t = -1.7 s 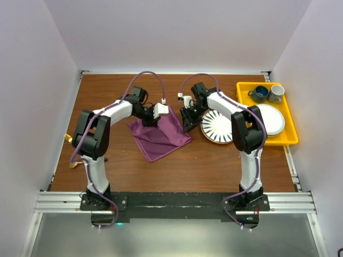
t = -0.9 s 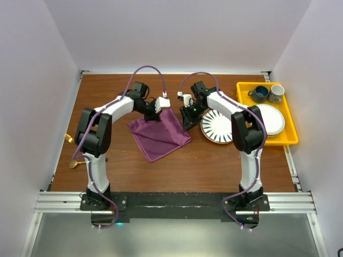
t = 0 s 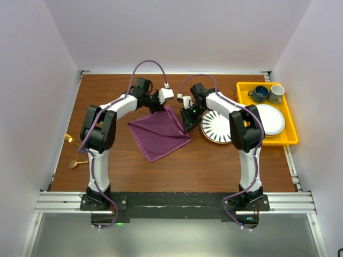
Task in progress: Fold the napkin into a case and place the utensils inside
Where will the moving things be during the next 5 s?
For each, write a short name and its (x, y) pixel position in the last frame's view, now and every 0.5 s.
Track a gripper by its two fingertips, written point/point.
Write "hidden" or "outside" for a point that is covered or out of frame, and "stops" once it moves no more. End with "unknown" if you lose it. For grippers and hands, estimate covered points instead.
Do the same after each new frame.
robot's left gripper: (165, 109)/(165, 109) (166, 109)/(166, 109) (166, 108)/(166, 108) (157, 95)/(160, 99) (148, 110)/(149, 111) (147, 122)/(148, 123) (146, 120)/(148, 120) (157, 102)/(159, 105) (161, 109)/(163, 112) (163, 111)/(163, 111) (164, 112)/(164, 112)
robot's right gripper: (184, 132)/(187, 131) (185, 133)/(187, 132) (186, 131)/(188, 130) (182, 125)/(184, 124) (175, 134)/(177, 133) (179, 141)/(180, 140) (176, 145)/(178, 145) (169, 105)/(175, 102) (172, 114)/(178, 112) (172, 114)/(179, 112) (168, 113)/(176, 111)

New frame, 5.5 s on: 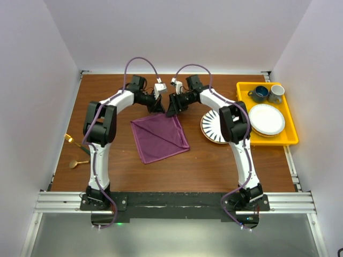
purple cloth napkin: (159, 138) (159, 137) (159, 136) (160, 135) (160, 135) (160, 134) (161, 134) (159, 120) (159, 113) (159, 116) (161, 129)
robot's left gripper: (165, 111)/(165, 111) (158, 108)/(159, 112) (140, 110)/(143, 117) (140, 117)/(143, 121) (138, 115)/(141, 121) (140, 114)/(141, 120) (139, 122)/(139, 122) (137, 108)/(137, 108) (132, 78)/(132, 78) (137, 128)/(137, 128) (139, 144)/(139, 144)
robot's right gripper: (166, 116)/(171, 114) (167, 116)/(167, 116) (164, 113)/(164, 113) (165, 115)/(165, 114) (164, 113)/(164, 113) (164, 113)/(164, 113) (164, 113)/(164, 113) (166, 102)/(166, 102) (167, 71)/(167, 71) (170, 129)/(170, 129) (173, 148)/(172, 148)

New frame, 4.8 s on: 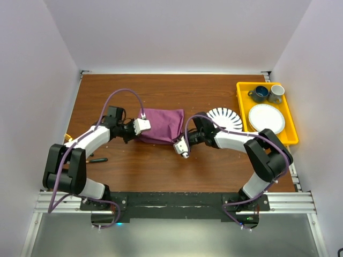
purple cloth napkin: (160, 126) (161, 133) (158, 138) (158, 138) (158, 137) (158, 132) (157, 131) stops
robot's left gripper: (139, 136)/(139, 136) (139, 148)/(139, 148) (132, 142)/(133, 153) (137, 137)/(138, 143) (136, 149)/(136, 150) (145, 142)/(147, 147) (157, 135)/(159, 142) (161, 137)/(163, 143) (165, 141)/(167, 147) (163, 140)/(165, 147) (163, 143)/(165, 149)
robot's right gripper: (172, 142)/(172, 142) (173, 153)/(173, 152) (182, 157)/(175, 145) (180, 135)/(182, 130) (174, 131)/(175, 130) (165, 112)/(168, 110) (182, 131)/(183, 130) (178, 143)/(186, 146) (172, 141)/(179, 148) (175, 143)/(175, 143) (177, 147)/(177, 147)

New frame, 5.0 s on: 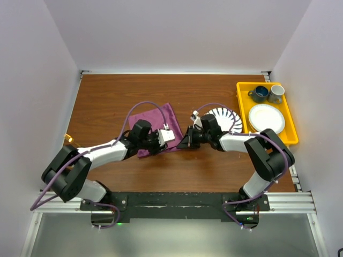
purple cloth napkin: (155, 131) (155, 130) (155, 130) (155, 131) (154, 132) (154, 135) (153, 137) (155, 137) (158, 141) stops
robot's left gripper: (164, 143)/(165, 149) (167, 144)/(168, 150) (172, 143)/(173, 147) (172, 146)/(172, 146) (172, 147)/(172, 147) (171, 150)/(171, 150) (168, 152)/(168, 157) (143, 122)/(153, 135) (130, 121)/(142, 126) (125, 90)/(139, 100) (142, 122)/(151, 120)
robot's right gripper: (177, 147)/(177, 147) (179, 149)/(179, 149) (179, 148)/(179, 148) (179, 148)/(179, 148) (179, 148)/(179, 148) (181, 149)/(181, 149) (173, 133)/(177, 132) (164, 136)/(169, 136) (169, 147)/(175, 147) (160, 94)/(170, 82) (152, 118)/(160, 118)

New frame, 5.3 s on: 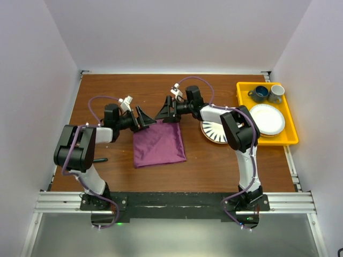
purple cloth napkin: (159, 142) (156, 142) (155, 141) (155, 141) (156, 141) (156, 141) (156, 141) (154, 143) (152, 145) stops
robot's left gripper: (149, 126)/(156, 122) (146, 128)/(152, 123) (134, 110)/(142, 113) (133, 116)/(136, 118) (134, 118)/(136, 120) (134, 120)/(136, 121) (134, 120)/(136, 121) (134, 119)/(136, 121) (134, 119)/(135, 120) (160, 135)/(160, 135) (170, 136)/(170, 136)
robot's right gripper: (155, 118)/(162, 122) (161, 122)/(166, 127) (164, 111)/(168, 112) (173, 121)/(178, 121) (172, 120)/(177, 119) (173, 115)/(179, 115) (173, 118)/(177, 118) (173, 119)/(173, 119) (168, 120)/(168, 120) stops

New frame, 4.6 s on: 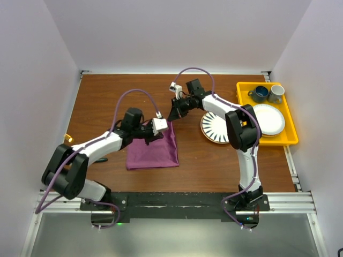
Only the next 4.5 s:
robot's left gripper: (163, 136)/(163, 136) (171, 136)/(171, 136) (175, 134)/(175, 134) (168, 135)/(168, 135) (157, 154)/(157, 154) (155, 154)/(155, 154) (153, 151)/(153, 151) (148, 145)/(148, 145) (148, 149)/(148, 149) (148, 149)/(148, 149)
robot's right gripper: (168, 120)/(168, 120) (168, 122)/(168, 122) (168, 122)/(168, 122) (169, 123)/(169, 123) (170, 128)/(170, 128) (170, 139)/(170, 139) (174, 146)/(174, 146) (171, 137)/(171, 137) (170, 140)/(170, 140) (173, 150)/(173, 150)

